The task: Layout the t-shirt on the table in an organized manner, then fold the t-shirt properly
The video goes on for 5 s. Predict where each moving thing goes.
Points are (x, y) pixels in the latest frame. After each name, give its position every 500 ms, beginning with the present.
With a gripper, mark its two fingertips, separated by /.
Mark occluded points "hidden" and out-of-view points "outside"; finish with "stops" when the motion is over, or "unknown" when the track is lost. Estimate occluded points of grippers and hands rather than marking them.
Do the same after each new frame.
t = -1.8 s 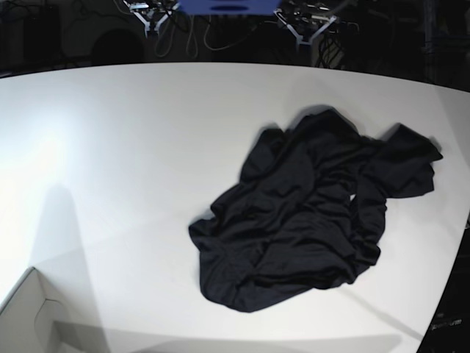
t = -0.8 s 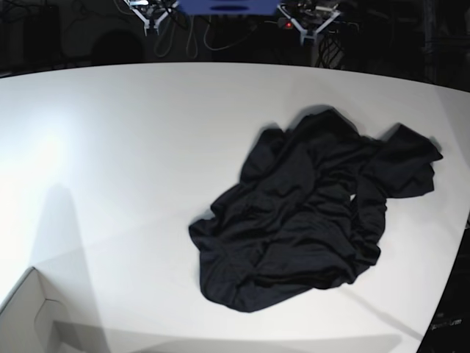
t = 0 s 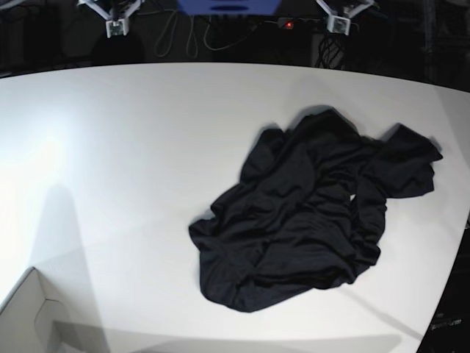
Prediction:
black t-shirt: (308, 212) (308, 212) (308, 212) (308, 212) (308, 212) (306, 210) (304, 209) (301, 207) (254, 183) (228, 171) (220, 168)
robot's left gripper: (325, 20)/(325, 20) (359, 57)/(359, 57) (372, 83)/(372, 83) (409, 151)/(389, 158) (405, 261)/(383, 274) (376, 245)/(354, 252) (366, 255)/(364, 255) (301, 304)/(300, 304) (132, 199)/(131, 199) (120, 162)/(118, 160) (172, 174)/(154, 162)
robot's right gripper: (133, 18)/(132, 18) (122, 48)/(121, 48) (120, 102)/(118, 103) (127, 124)/(111, 126) (131, 134)/(115, 135) (133, 137)/(117, 137) (131, 140)/(115, 141) (126, 141)/(110, 141) (56, 137)/(42, 134) (43, 130)/(29, 126) (38, 139)/(21, 134)

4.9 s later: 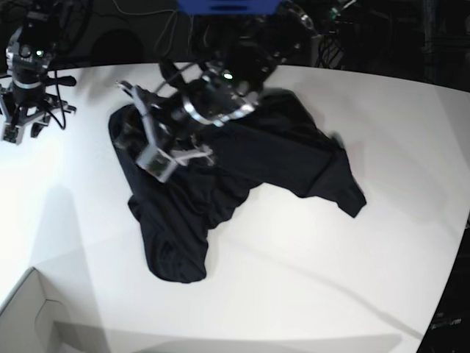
black t-shirt: (220, 168) (220, 168) (220, 168) (220, 168) (218, 169) (205, 172) (170, 166) (162, 165) (160, 165) (167, 170) (175, 177)
robot's left gripper: (141, 155)/(124, 141) (316, 197)/(297, 196) (388, 167)/(370, 171) (407, 158)/(391, 164) (407, 164)/(391, 169) (405, 163)/(389, 169) (398, 169)/(382, 174) (362, 173)/(346, 179) (302, 194)/(287, 199) (295, 211)/(294, 212) (324, 257)/(322, 257)
robot's right gripper: (36, 133)/(22, 129) (88, 184)/(68, 184) (148, 243)/(129, 246) (181, 222)/(164, 229) (172, 224)/(169, 225) (89, 260)/(86, 261) (25, 211)/(22, 210) (31, 186)/(6, 181) (54, 144)/(29, 139) (54, 140)/(29, 135) (58, 140)/(33, 137)

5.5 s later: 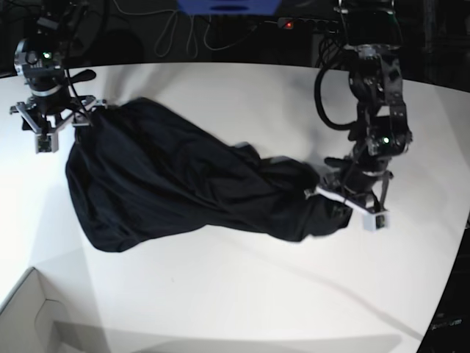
black t-shirt: (184, 184) (187, 183) (187, 183) (187, 183) (188, 184) (199, 191) (204, 196) (204, 190) (209, 181) (214, 173) (214, 171)
robot's left gripper: (332, 216)/(330, 217) (357, 182)/(339, 187) (336, 166)/(320, 171) (335, 170)/(320, 175) (338, 191)/(337, 191) (359, 279)/(358, 279) (354, 352)/(352, 352) (404, 250)/(403, 250) (459, 179)/(459, 179) (450, 160)/(449, 161) (436, 147)/(436, 147)
robot's right gripper: (81, 139)/(55, 139) (93, 136)/(67, 138) (94, 137)/(68, 138) (94, 136)/(68, 137) (94, 136)/(68, 138) (93, 136)/(67, 138) (92, 136)/(66, 137) (94, 145)/(68, 146) (102, 137)/(76, 140) (114, 115)/(89, 117) (123, 120)/(98, 123)

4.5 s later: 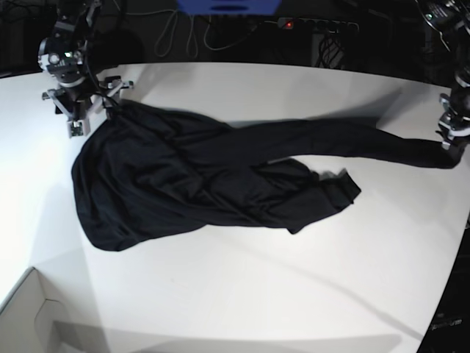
black t-shirt: (214, 173) (214, 171) (213, 170) (197, 161) (188, 157) (188, 157) (188, 157) (189, 159) (188, 159) (184, 154) (188, 153)
robot's left gripper: (450, 160)/(449, 161) (436, 147)/(436, 147) (422, 145)/(422, 146) (428, 160)/(427, 161) (425, 162)/(416, 178) (356, 186)/(348, 203) (348, 198)/(338, 214) (346, 230)/(345, 231) (333, 236)/(333, 237) (318, 148)/(317, 147) (373, 148)/(372, 147)
robot's right gripper: (114, 115)/(89, 117) (123, 120)/(98, 123) (97, 125)/(95, 125) (57, 114)/(56, 114) (51, 116)/(49, 116) (56, 116)/(43, 114) (57, 117)/(43, 116) (57, 124)/(43, 122) (58, 117)/(45, 116) (57, 121)/(44, 120) (58, 122)/(45, 120)

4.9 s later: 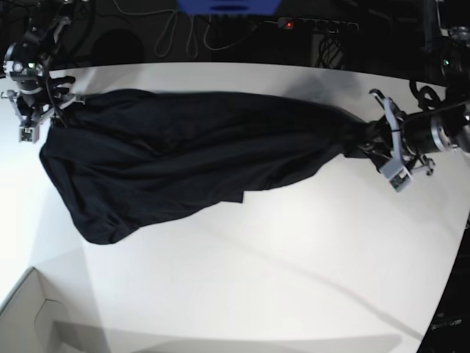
black t-shirt: (187, 154) (193, 150) (195, 149) (195, 149) (202, 152) (213, 157) (224, 162) (231, 169) (236, 175) stops
robot's left gripper: (362, 143)/(361, 142) (371, 152)/(370, 151) (381, 155)/(361, 134) (321, 199)/(299, 185) (298, 182)/(277, 172) (279, 184)/(278, 183) (311, 260)/(309, 259) (337, 255)/(335, 255) (381, 212)/(356, 214) (400, 196)/(378, 199) (421, 182)/(400, 186)
robot's right gripper: (57, 122)/(44, 120) (59, 122)/(45, 120) (59, 122)/(45, 121) (59, 122)/(46, 121) (59, 127)/(45, 125) (59, 128)/(45, 126) (61, 124)/(48, 122) (60, 125)/(47, 123) (74, 171)/(57, 172) (132, 257)/(112, 260) (148, 249)/(129, 251)

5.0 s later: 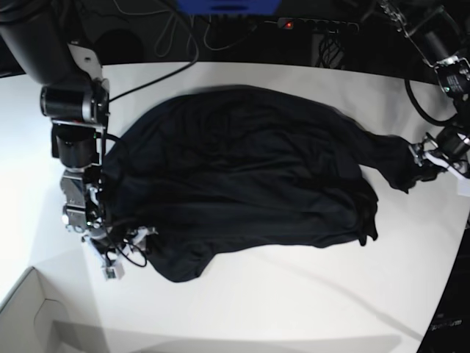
black t-shirt: (236, 175) (235, 174) (236, 174) (236, 174) (236, 174) (235, 174) (235, 174) (251, 159) (255, 147) (254, 142) (254, 142)
robot's left gripper: (421, 182)/(400, 186) (423, 183)/(402, 188) (412, 212)/(390, 217) (367, 257)/(338, 259) (355, 233)/(330, 237) (345, 226)/(344, 226) (352, 233)/(350, 233) (384, 223)/(383, 223) (387, 166)/(386, 166) (392, 166)/(381, 166) (314, 230)/(301, 226)
robot's right gripper: (148, 249)/(129, 251) (126, 243)/(125, 243) (117, 220)/(116, 220) (124, 188)/(118, 191) (131, 219)/(108, 227) (137, 258)/(118, 260) (138, 242)/(137, 242) (126, 238)/(125, 239) (112, 171)/(111, 171) (100, 157)/(98, 158) (105, 156)/(99, 158)

